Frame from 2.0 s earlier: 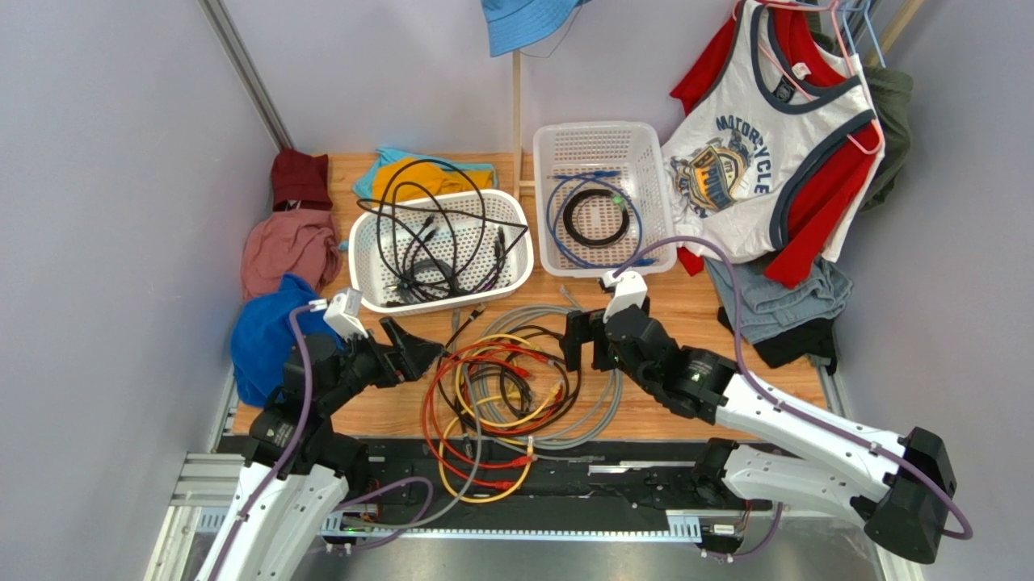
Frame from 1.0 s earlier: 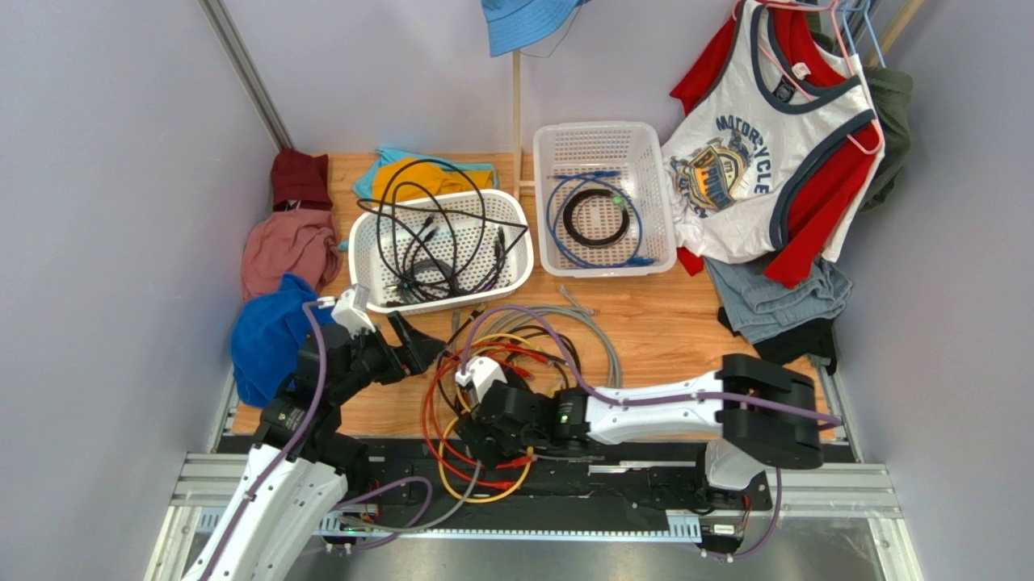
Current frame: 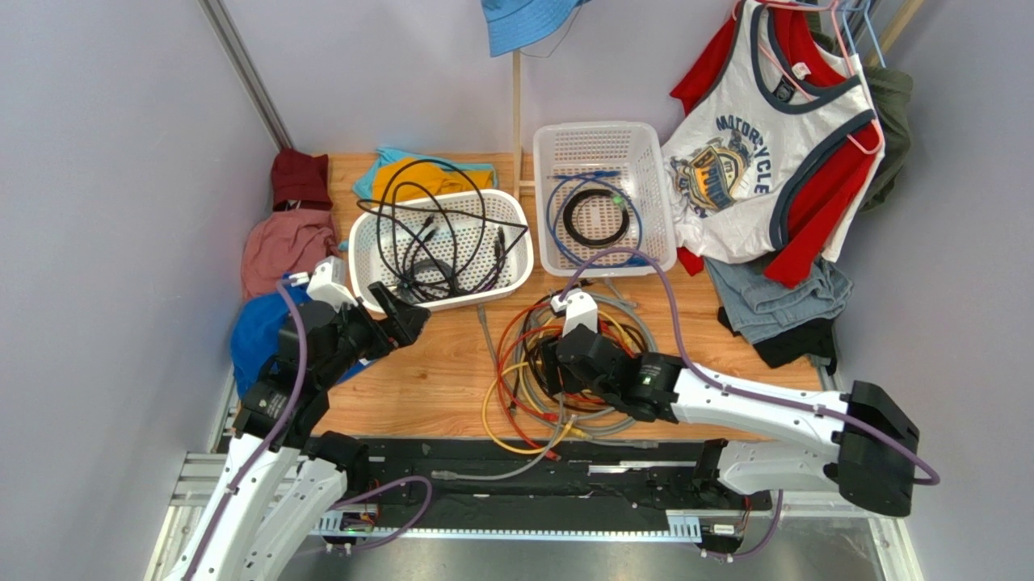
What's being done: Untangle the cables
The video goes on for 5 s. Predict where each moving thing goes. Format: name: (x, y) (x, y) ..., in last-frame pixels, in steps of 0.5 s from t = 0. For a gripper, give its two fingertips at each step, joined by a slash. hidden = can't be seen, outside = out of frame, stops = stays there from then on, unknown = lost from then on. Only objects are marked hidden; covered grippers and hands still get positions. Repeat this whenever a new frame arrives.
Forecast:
loose black cable: (574, 342) (574, 342) (574, 342) (588, 306) (604, 274) (595, 315) (586, 306) (583, 294) (583, 299) (538, 263) (456, 190)
red cable: (535, 379) (535, 379) (535, 379) (479, 334) (400, 282) (376, 352) (368, 397) stops
red cable: (569, 365) (569, 365) (569, 365) (557, 361) (541, 359) (540, 367) (540, 368) (540, 368) (540, 368) (530, 367) (518, 370)
yellow cable: (553, 382) (553, 382) (553, 382) (542, 386) (528, 391) stops
robot's left gripper: (392, 324)/(427, 311) (405, 329)/(440, 317) (407, 332)/(441, 320) (407, 332)/(441, 320) (405, 324)/(439, 313) (421, 316)/(453, 310) (495, 323)/(518, 341) (584, 357)/(601, 405) (619, 324)/(642, 375) (615, 346)/(615, 346) (495, 190)/(495, 190)
robot's right gripper: (544, 368)/(572, 356) (539, 371)/(549, 366) (525, 383)/(536, 376) (537, 379)/(537, 379) (590, 277)/(590, 277) (565, 325)/(565, 325) (539, 308)/(539, 308) (552, 289)/(552, 289) (546, 301)/(546, 301) (570, 301)/(570, 301) (601, 328)/(625, 314)

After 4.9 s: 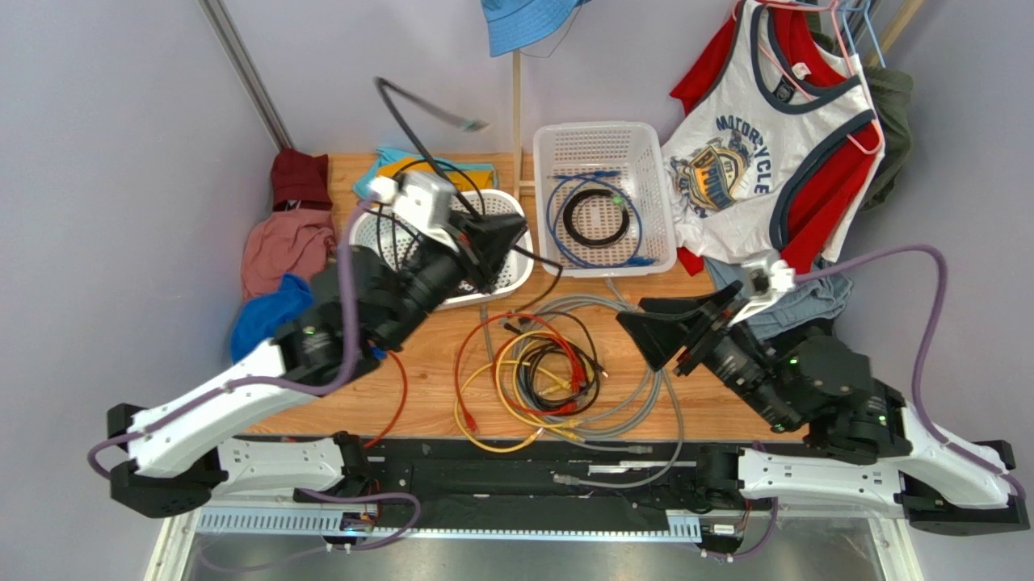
loose black cable: (473, 210) (401, 127) (317, 105) (389, 105) (415, 173) (423, 191) (420, 221) (423, 232) (423, 244) (423, 248) (423, 254)
robot's left gripper: (526, 219)/(526, 219) (488, 161)/(488, 161) (440, 129)/(440, 129) (482, 113)/(482, 113) (484, 175)/(484, 175) (501, 192)/(501, 192) (478, 225)/(499, 227) (446, 229)/(472, 228) (424, 248)/(469, 246) (428, 240)/(471, 240) (435, 284)/(479, 288)
robot's right gripper: (617, 314)/(638, 301) (590, 343)/(615, 329) (601, 345)/(625, 331) (595, 350)/(620, 336) (587, 355)/(611, 341) (578, 357)/(602, 342) (577, 357)/(600, 343) (569, 357)/(592, 343) (566, 359)/(589, 345) (569, 361)/(591, 347) (535, 407)/(552, 393)

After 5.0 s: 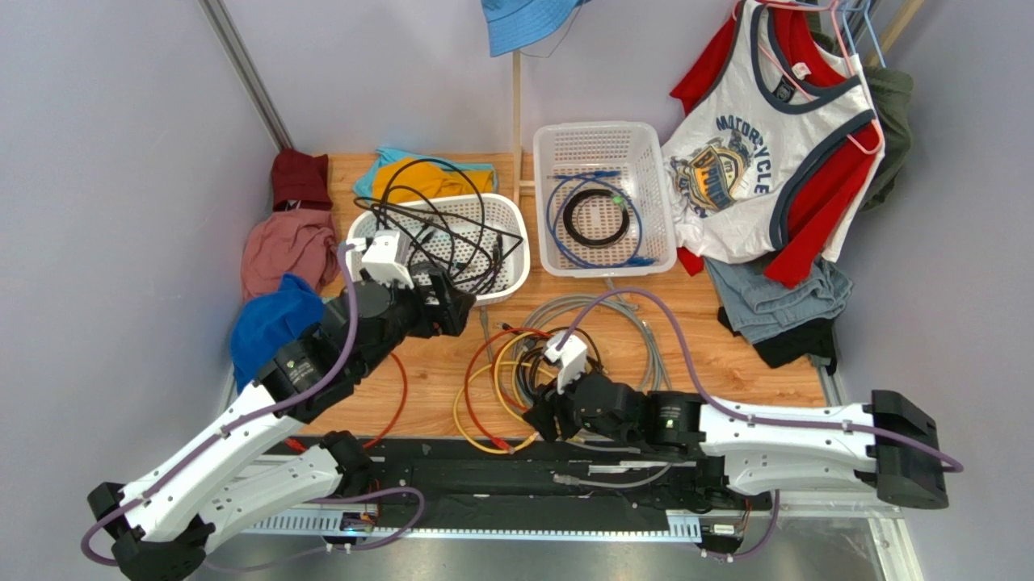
red cable: (368, 397) (368, 397) (368, 397) (368, 397) (369, 397) (371, 397) (382, 397) (426, 388) (478, 386) (513, 410) (509, 409)
robot's left gripper: (430, 292)/(474, 295) (447, 286)/(494, 289) (448, 278)/(495, 286) (431, 280)/(479, 287) (395, 355)/(439, 346) (404, 381)/(441, 365) (412, 382)/(423, 378) (448, 380)/(448, 380) (520, 352)/(520, 352) (562, 389)/(562, 389) (513, 343)/(556, 353)
robot's right gripper: (523, 417)/(541, 400) (438, 496)/(453, 445) (398, 504)/(413, 454) (397, 490)/(413, 445) (452, 450)/(475, 409) (495, 425)/(522, 389) (505, 420)/(532, 385) (528, 404)/(556, 373) (552, 389)/(584, 362) (593, 356)/(629, 343) (593, 344)/(632, 341)

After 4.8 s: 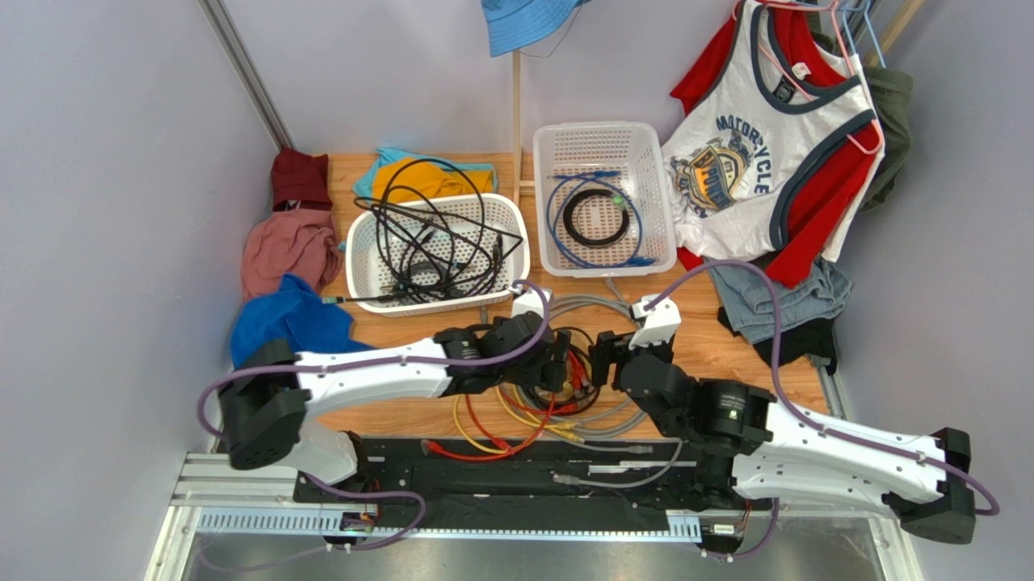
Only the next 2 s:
red cable: (511, 410) (504, 407) (504, 407) (482, 404) (472, 403)
red cable: (520, 381) (520, 381) (520, 381) (498, 380) (488, 379)
yellow cable: (520, 392) (520, 392) (520, 392) (496, 392) (485, 392)
coiled black cable: (557, 371) (557, 371) (557, 371) (532, 370) (520, 370)
robot's left gripper: (523, 364)/(564, 375) (489, 351)/(529, 361) (484, 363)/(522, 372) (476, 362)/(513, 369) (463, 358)/(504, 363)
robot's right gripper: (592, 347)/(630, 340) (587, 348)/(622, 349) (582, 351)/(588, 351) (543, 356)/(559, 355) (574, 337)/(595, 334)

